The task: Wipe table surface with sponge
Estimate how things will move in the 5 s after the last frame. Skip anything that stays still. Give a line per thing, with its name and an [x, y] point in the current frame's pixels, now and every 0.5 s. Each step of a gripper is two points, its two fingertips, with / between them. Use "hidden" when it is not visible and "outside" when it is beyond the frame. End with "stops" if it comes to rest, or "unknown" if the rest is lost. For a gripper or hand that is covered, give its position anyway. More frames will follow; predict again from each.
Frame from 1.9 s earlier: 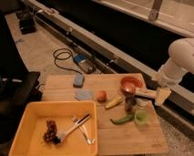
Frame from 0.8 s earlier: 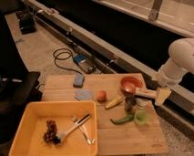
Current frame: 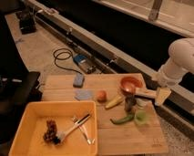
robot's right gripper: [156, 103]/[152, 81] [154, 100]/[149, 78] [135, 92]/[127, 72] [122, 91]/[112, 72] [122, 91]/[112, 72] [111, 86]/[98, 70] [95, 87]/[82, 73] [86, 89]/[72, 75] [86, 90]/[72, 77] [86, 90]/[72, 77] [89, 85]/[76, 73]

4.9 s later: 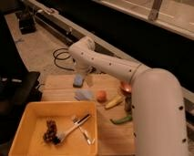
blue-gray sponge: [79, 81] [79, 81] [79, 81] [79, 81] [79, 81] [79, 81] [79, 82] [79, 82] [84, 83] [89, 85] [92, 84]
robot's right gripper: [89, 86]/[76, 74] [86, 83]/[75, 72] [85, 84]/[75, 73] [85, 85]/[74, 73] [84, 86]/[72, 76] [83, 88]/[71, 80] [79, 88]/[74, 85] [77, 86]/[76, 86] [81, 86]/[80, 86] [85, 87]/[84, 87] [88, 88]/[88, 88]

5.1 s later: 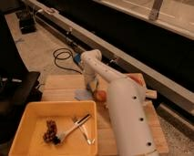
blue-gray sponge: [92, 84] [87, 86] [86, 86] [91, 84] [90, 83] [84, 83] [78, 86] [83, 88] [86, 88] stops
robot's right gripper: [88, 88]/[88, 88] [83, 89]/[82, 89] [85, 91]/[84, 91] [90, 88]/[90, 88] [90, 87]/[89, 86] [85, 86]/[84, 86] [74, 89]/[73, 88] [79, 93]/[78, 92] [87, 91]/[86, 91] [85, 89]/[84, 88] [79, 88]/[78, 88]

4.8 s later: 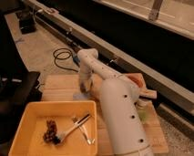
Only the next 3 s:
blue-gray sponge: [86, 86] [85, 89] [85, 92] [90, 88] [85, 86] [78, 87] [84, 90]
robot's right gripper: [82, 88]/[81, 88] [77, 92]/[76, 91] [81, 95]/[80, 94] [87, 91]/[86, 90] [81, 88]/[81, 87] [72, 90]/[71, 90] [80, 93]/[79, 92]

